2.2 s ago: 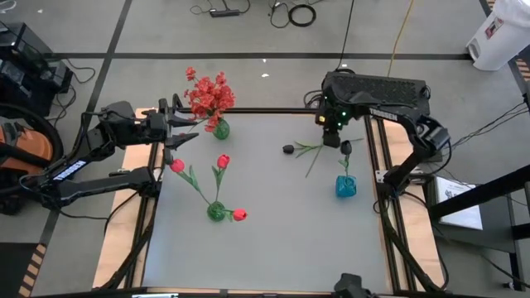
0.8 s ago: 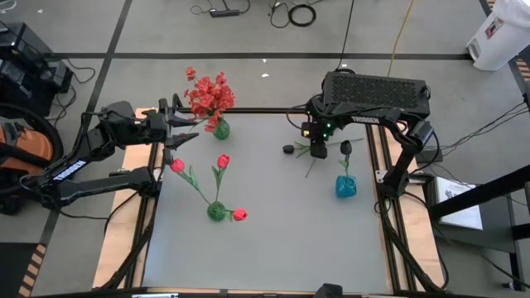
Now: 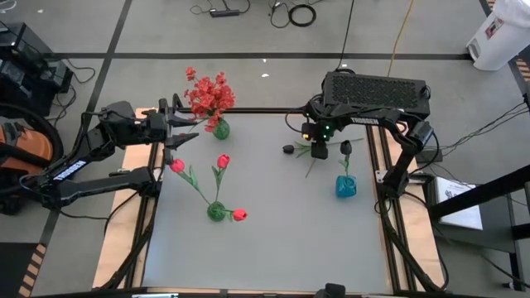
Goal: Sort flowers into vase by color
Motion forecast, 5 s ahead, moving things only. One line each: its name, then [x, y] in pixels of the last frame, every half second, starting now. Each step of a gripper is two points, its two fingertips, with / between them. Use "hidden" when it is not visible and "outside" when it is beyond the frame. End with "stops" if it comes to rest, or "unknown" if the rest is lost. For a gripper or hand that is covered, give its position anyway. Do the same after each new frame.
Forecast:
black tulip with spread leaves: [317, 147] [317, 147] [317, 147] [318, 145] [319, 136] [321, 126] [331, 114] [354, 100] [382, 100] [389, 109] [382, 124]
robot's right gripper: [313, 148]/[313, 140] [313, 151]/[314, 143] [314, 149]/[315, 142] [316, 148]/[316, 145] [317, 147]/[317, 147] [318, 136]/[318, 136] [328, 113]/[328, 113] [353, 101]/[353, 101] [384, 100]/[384, 100] [381, 114]/[381, 114] [376, 128]/[376, 128]

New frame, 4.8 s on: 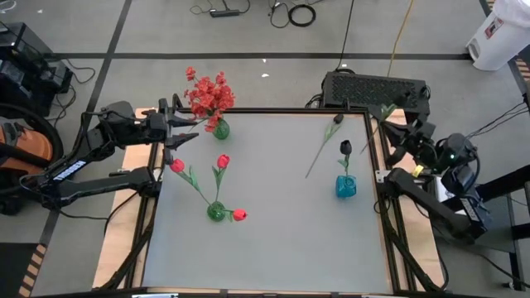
black tulip with spread leaves: [384, 119] [378, 132] [375, 141] [370, 147] [369, 153] [370, 161] [373, 159] stops
robot's right gripper: [379, 121]/[379, 121] [370, 136]/[370, 136] [372, 143]/[372, 143] [367, 149]/[367, 149] [364, 152]/[364, 152] [363, 159]/[363, 148] [372, 158]/[375, 145] [373, 157]/[377, 146] [365, 166]/[368, 155] [376, 166]/[381, 154] [414, 136]/[423, 129]

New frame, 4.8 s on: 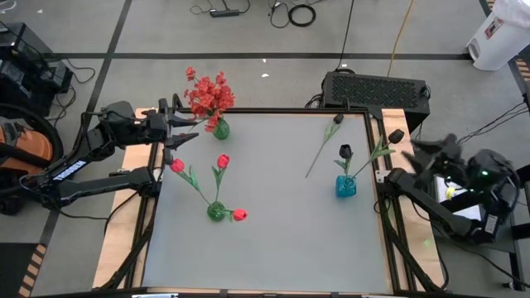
robot's right gripper: [398, 153]/[406, 142] [425, 115]/[428, 114] [390, 92]/[395, 90] [378, 76]/[385, 73] [373, 78]/[380, 76] [343, 78]/[348, 76] [331, 83]/[336, 81] [334, 103]/[339, 103] [334, 117]/[339, 117] [331, 124]/[336, 123] [331, 133]/[336, 133]

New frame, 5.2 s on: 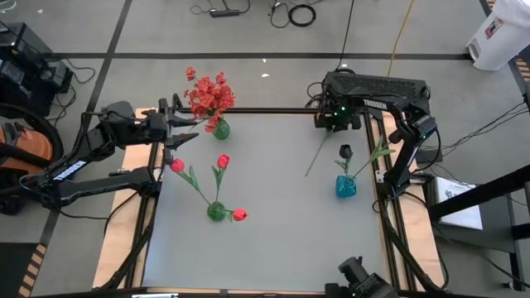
black tulip with narrow leaves: [325, 141] [323, 141] [323, 141] [325, 144] [327, 137] [340, 115] [353, 96] [361, 102] [367, 110] [365, 126] [360, 141]
robot's right gripper: [328, 131]/[333, 131] [324, 131]/[330, 131] [324, 133]/[329, 133] [325, 135]/[330, 136] [328, 131]/[328, 131] [333, 104]/[333, 104] [352, 86]/[352, 86] [357, 94]/[357, 94] [365, 109]/[365, 109] [364, 124]/[364, 124] [355, 140]/[355, 140]

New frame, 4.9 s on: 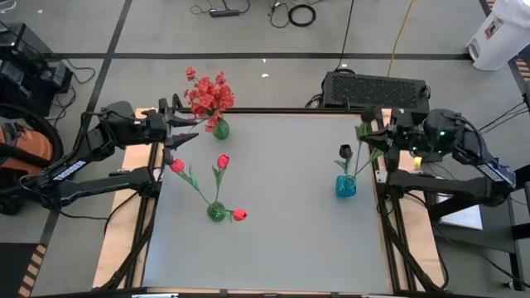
black tulip with narrow leaves: [362, 139] [354, 147] [351, 154] [350, 163] stops
robot's right gripper: [359, 137]/[359, 137] [349, 147]/[349, 147] [352, 149]/[352, 146] [359, 151]/[360, 140] [378, 139]/[378, 126] [384, 121]/[385, 118] [389, 118]/[389, 118] [403, 123]/[403, 123] [402, 126]/[402, 126] [399, 120]/[399, 120] [403, 117]/[403, 117]

